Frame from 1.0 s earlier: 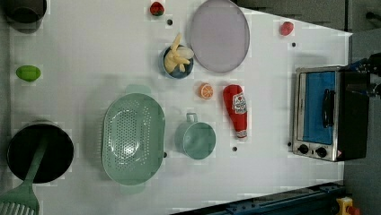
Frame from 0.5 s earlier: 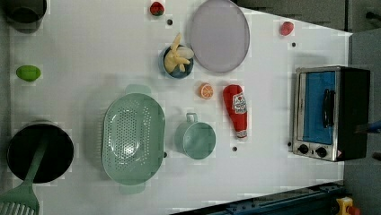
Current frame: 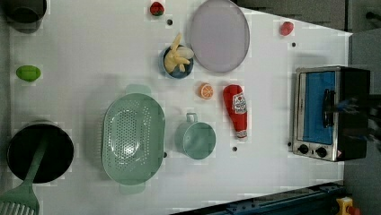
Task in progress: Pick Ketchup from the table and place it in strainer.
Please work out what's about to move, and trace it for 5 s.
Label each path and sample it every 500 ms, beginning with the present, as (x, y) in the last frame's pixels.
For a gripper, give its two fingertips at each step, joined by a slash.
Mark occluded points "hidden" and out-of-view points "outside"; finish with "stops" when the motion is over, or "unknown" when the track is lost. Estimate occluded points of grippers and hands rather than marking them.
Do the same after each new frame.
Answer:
red ketchup bottle: (236, 109) (236, 109) (236, 109) (236, 109) (236, 109) (239, 109) (264, 109) (306, 105) (260, 118) (203, 130) (160, 132)
robot gripper: (327, 109)/(345, 136) (276, 110)/(298, 118) (262, 102)/(282, 103) (237, 105)/(255, 105) (226, 113)/(241, 113) (229, 112)/(241, 112) (255, 113)/(266, 112) (291, 107)/(304, 108) (245, 122)/(258, 122) (188, 133)/(203, 134) (145, 133)/(161, 134)

